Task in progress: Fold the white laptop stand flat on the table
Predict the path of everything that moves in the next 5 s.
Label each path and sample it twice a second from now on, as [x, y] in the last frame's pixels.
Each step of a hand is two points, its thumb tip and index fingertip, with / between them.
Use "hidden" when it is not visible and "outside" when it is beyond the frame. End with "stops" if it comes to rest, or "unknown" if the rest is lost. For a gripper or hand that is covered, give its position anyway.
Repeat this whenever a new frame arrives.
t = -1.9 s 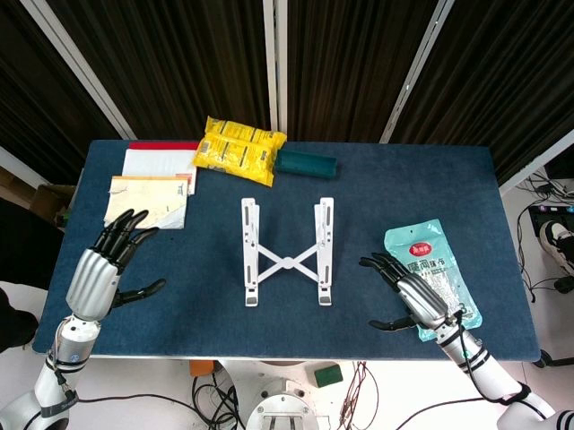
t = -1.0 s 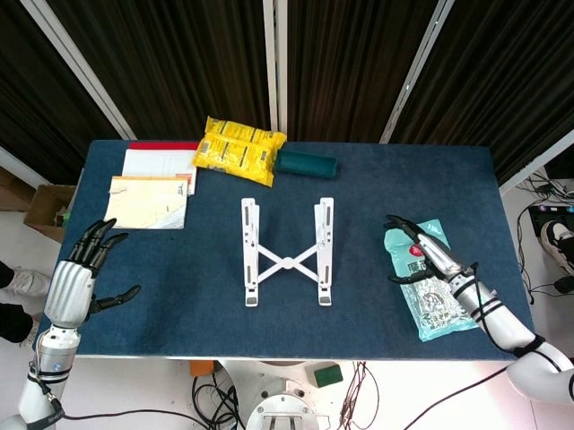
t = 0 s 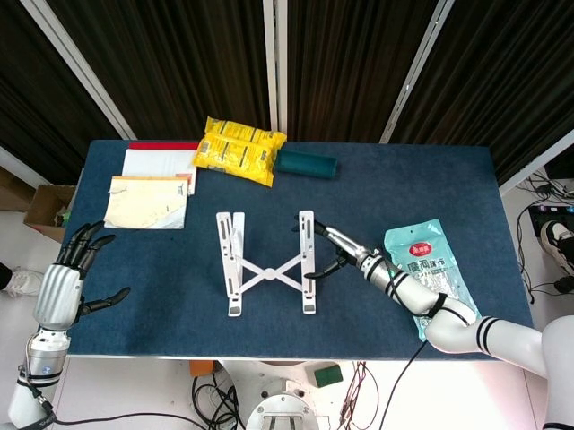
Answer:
left hand: [129, 289]/[115, 236] [139, 292]/[132, 236] [140, 294]/[134, 238] [151, 293]/[146, 235] [185, 291]/[187, 227] [218, 300]/[229, 231] [228, 314]/[242, 247] [227, 327]/[242, 263] [227, 331]/[241, 268] [223, 330]/[236, 267] [218, 329]/[231, 263]
right hand: [305, 276]/[293, 228] [309, 322]/[282, 272] [312, 324]/[284, 281] [325, 320]/[298, 276] [359, 311]/[333, 255] [384, 310]/[359, 247] [385, 310]/[361, 248] [385, 308]/[362, 248] [387, 309]/[362, 249] [387, 310]/[362, 249] [381, 313]/[359, 255]

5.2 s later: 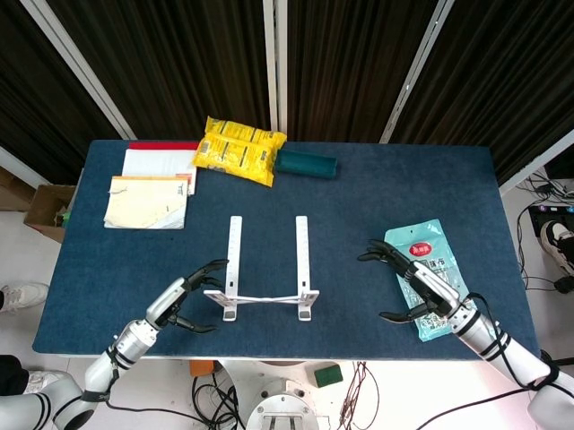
left hand: [216, 328]/[229, 261] [181, 306]/[178, 240] [148, 293]/[136, 233] [149, 279]/[145, 222] [170, 253]/[186, 199] [207, 241]/[231, 194] [217, 244]/[241, 197] [220, 246]/[243, 200] [227, 250]/[249, 203] [235, 258]/[259, 208] [243, 265]/[265, 215]
right hand: [378, 314]/[357, 258] [329, 322]/[312, 266] [298, 293]/[295, 235] [320, 262]/[328, 215] [339, 275]/[332, 259] [328, 290]/[316, 272] [324, 291]/[311, 275] [316, 289]/[301, 274] [310, 290]/[296, 275] [304, 293]/[289, 276] [297, 296]/[282, 281]

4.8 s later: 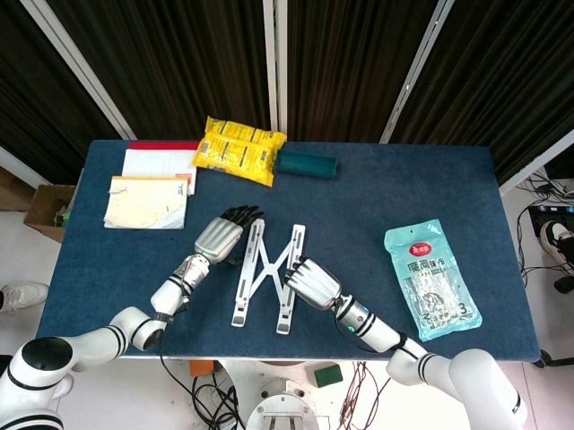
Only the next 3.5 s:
left hand: [240, 262]/[264, 212] [247, 270]/[268, 219] [211, 256]/[221, 197] [177, 256]/[176, 196] [168, 257]/[162, 196] [161, 256]/[152, 195] [122, 257]/[112, 196] [70, 284]/[51, 223]
right hand: [300, 295]/[285, 279] [294, 298]/[276, 284] [297, 314]/[247, 288] [287, 301]/[246, 288] [285, 299]/[237, 288] [279, 292]/[244, 280] [302, 282]/[259, 251] [416, 272]/[409, 216]

